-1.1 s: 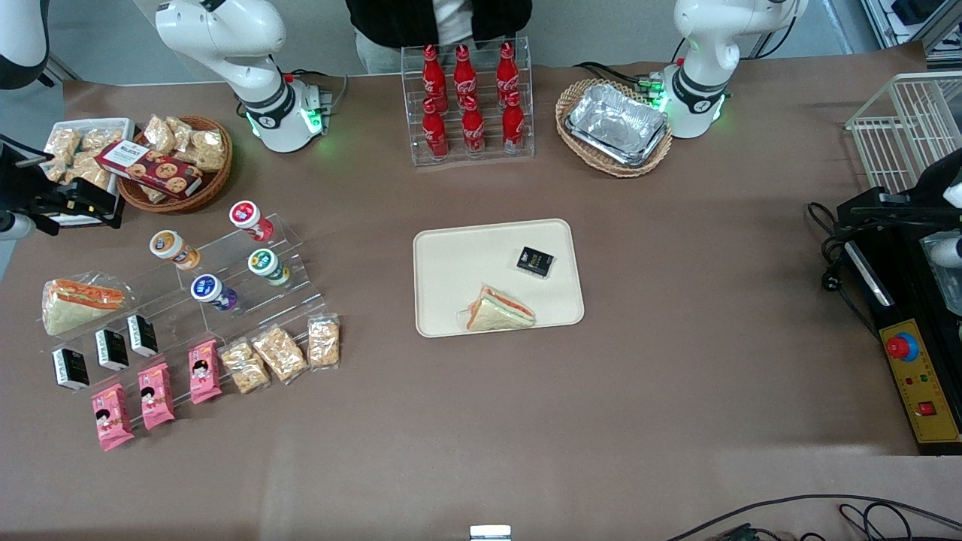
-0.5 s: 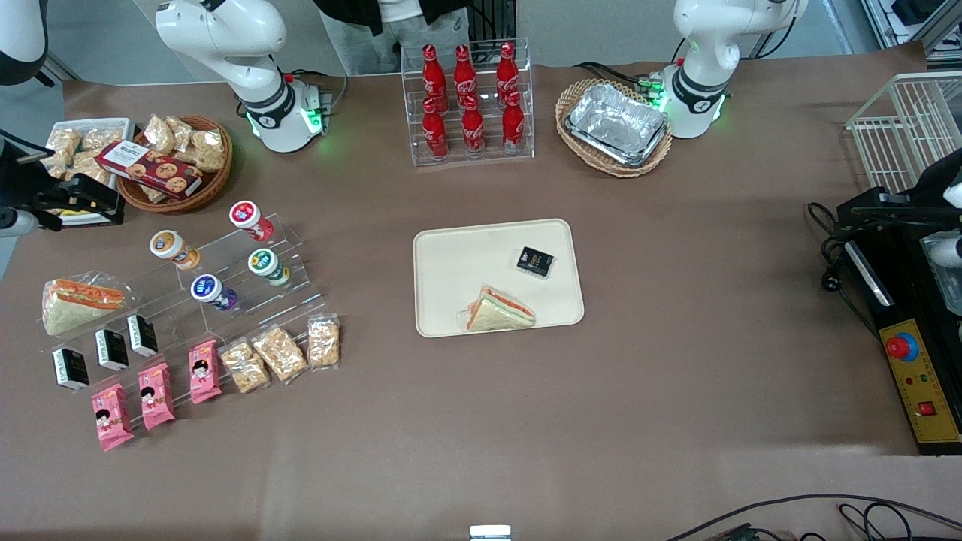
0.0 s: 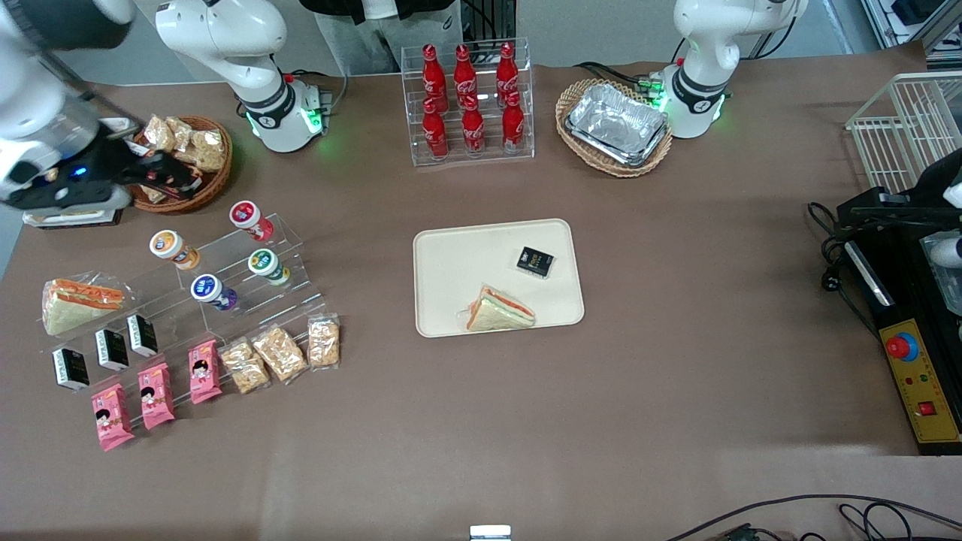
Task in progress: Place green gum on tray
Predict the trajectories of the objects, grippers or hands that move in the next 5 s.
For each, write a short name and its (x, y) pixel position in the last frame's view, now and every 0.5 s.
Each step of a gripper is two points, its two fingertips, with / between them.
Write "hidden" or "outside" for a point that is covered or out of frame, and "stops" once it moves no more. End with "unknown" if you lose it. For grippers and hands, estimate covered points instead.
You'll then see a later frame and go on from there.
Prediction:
green gum bottle: (268, 266) (268, 266) (268, 266) (268, 266) (256, 258) (232, 242) (218, 226) (364, 209) (430, 234) hidden hidden
gripper: (137, 202)/(191, 196) (174, 221)/(224, 216) (225, 267)/(268, 262) (242, 275)/(282, 270) (259, 268)/(285, 265) (245, 266)/(271, 263) (196, 221)/(229, 216) (346, 189)/(379, 188) (421, 236)/(446, 234) (439, 248)/(462, 247) (433, 248)/(468, 247)

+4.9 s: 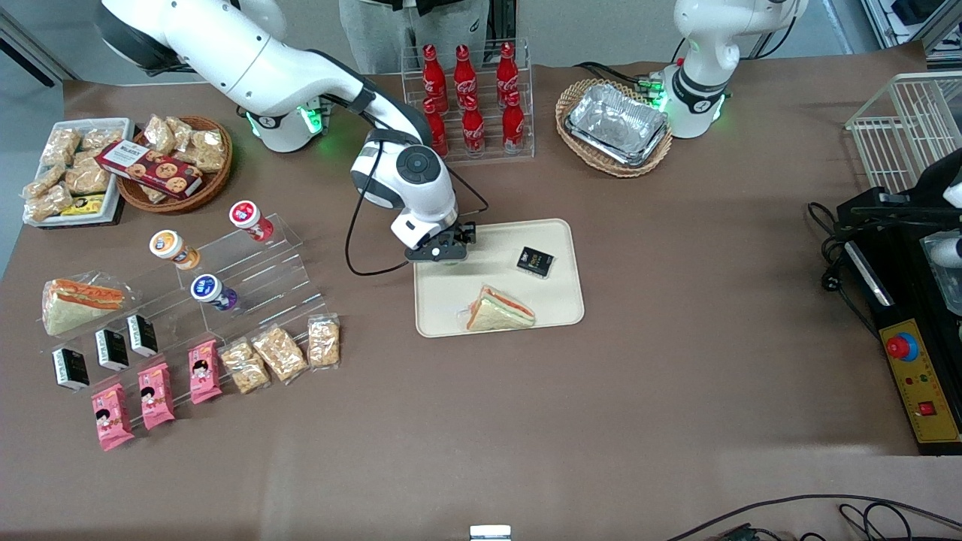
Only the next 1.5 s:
gripper: (436, 248)/(466, 247) (416, 241)/(457, 244) (310, 234)/(361, 237) (117, 248)/(170, 249)

